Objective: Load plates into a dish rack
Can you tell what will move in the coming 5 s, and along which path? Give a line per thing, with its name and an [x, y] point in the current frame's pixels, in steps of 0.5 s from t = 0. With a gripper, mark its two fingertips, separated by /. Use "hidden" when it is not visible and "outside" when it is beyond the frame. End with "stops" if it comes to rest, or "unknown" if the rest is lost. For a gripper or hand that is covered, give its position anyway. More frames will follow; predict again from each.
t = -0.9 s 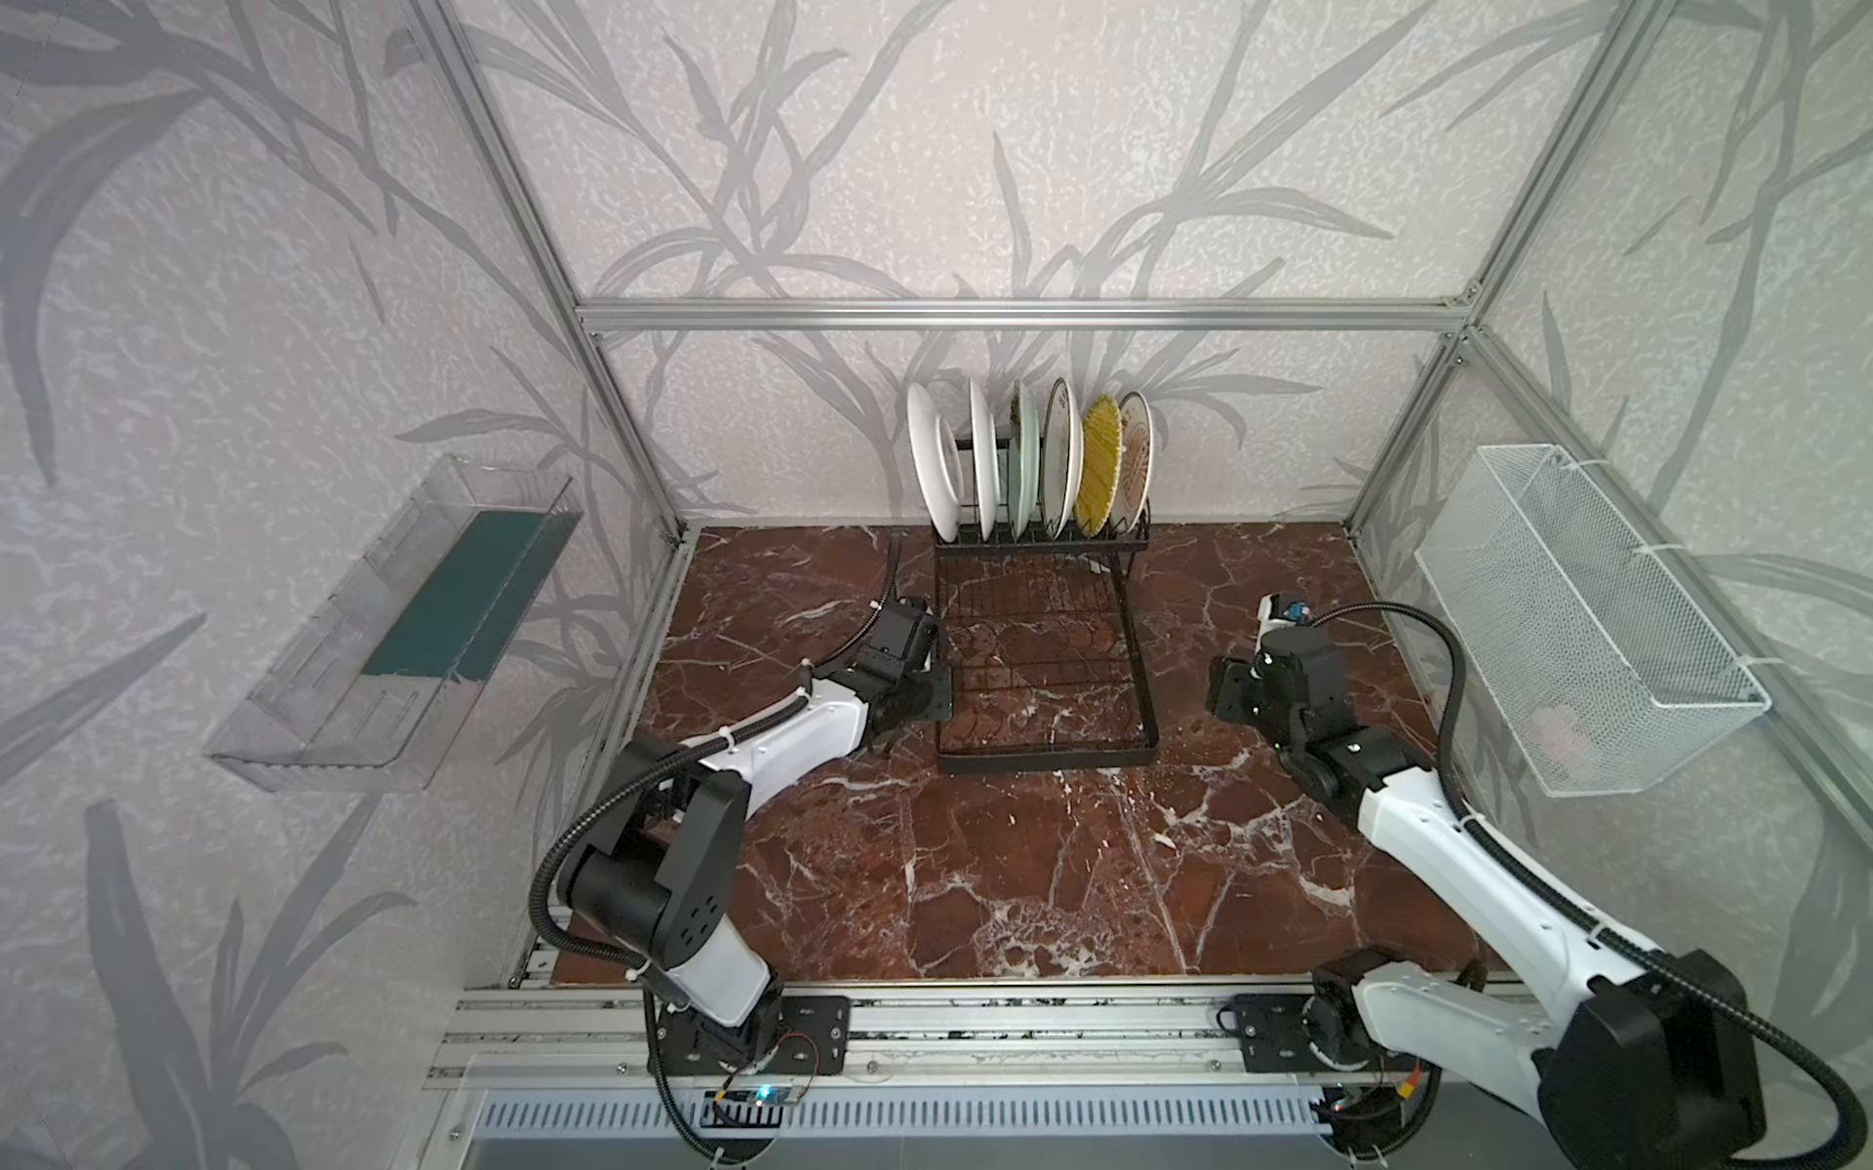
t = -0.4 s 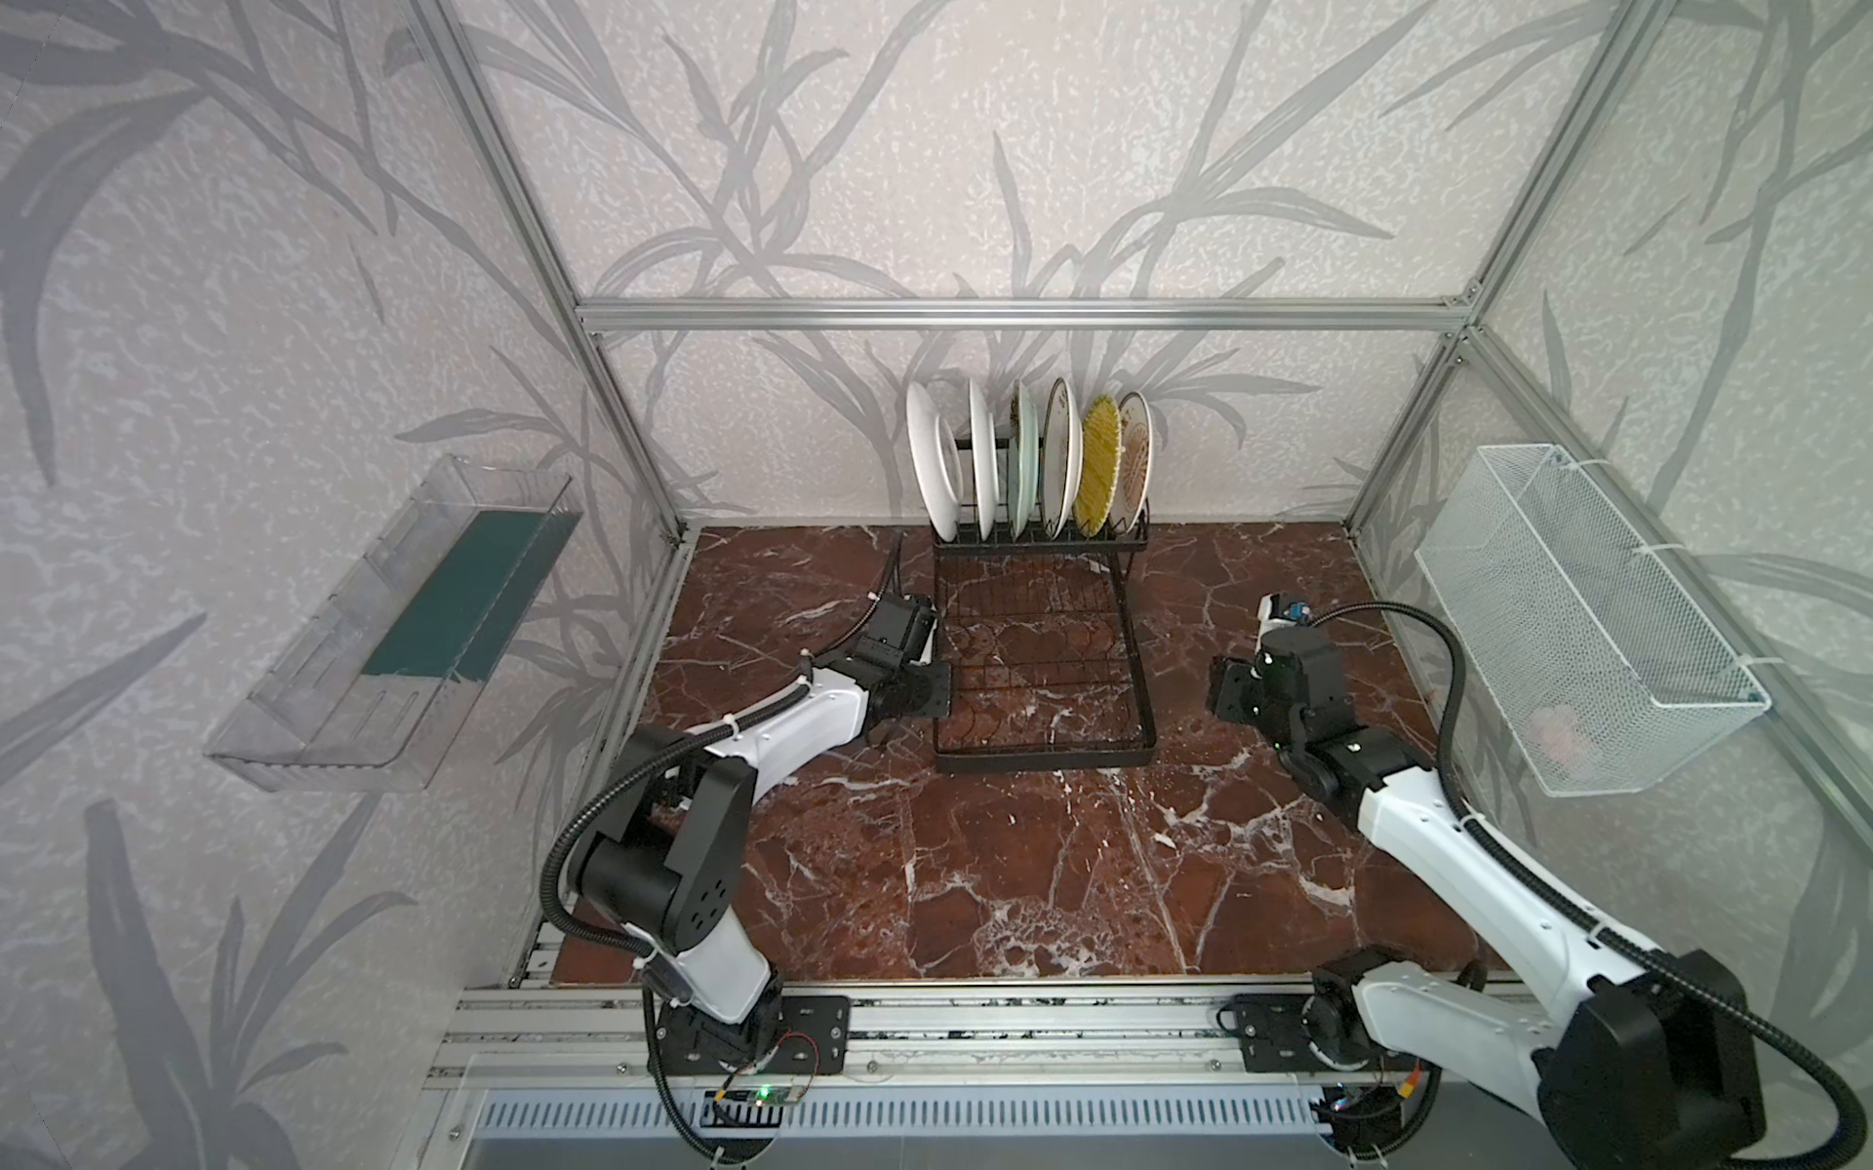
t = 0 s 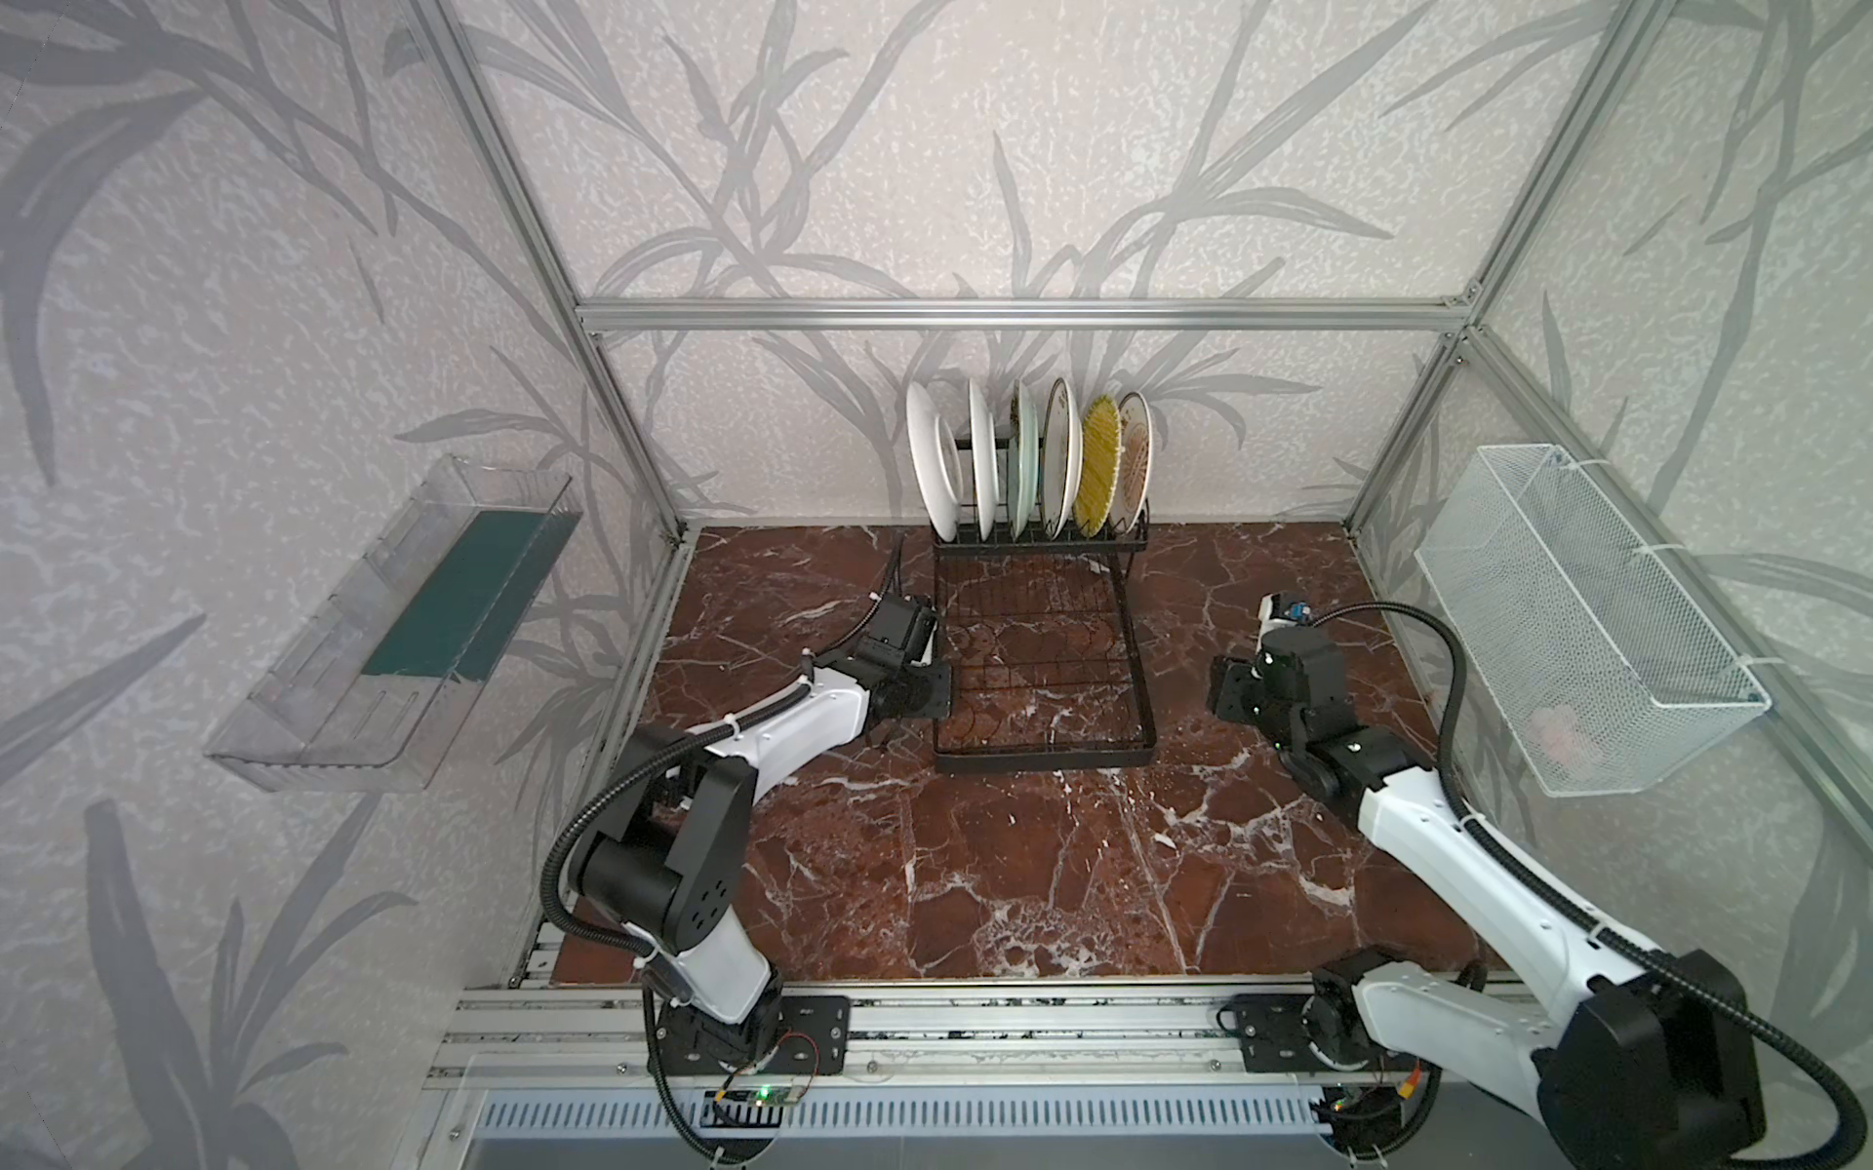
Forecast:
robot's left gripper: [931, 689]/[935, 689] [898, 661]/[927, 661] [839, 639]/[912, 637] [807, 645]/[882, 641] [759, 650]/[833, 639] [703, 683]/[774, 664] [728, 689]/[794, 677] stops
robot's right gripper: [1216, 662]/[1261, 670] [1222, 663]/[1267, 671] [1221, 660]/[1297, 678] [1228, 666]/[1307, 682] [1247, 668]/[1323, 683] [1255, 666]/[1327, 681] [1252, 674]/[1322, 687] [1253, 673]/[1325, 682] [1254, 675]/[1326, 683] [1241, 679]/[1310, 685] [1201, 691]/[1266, 683]

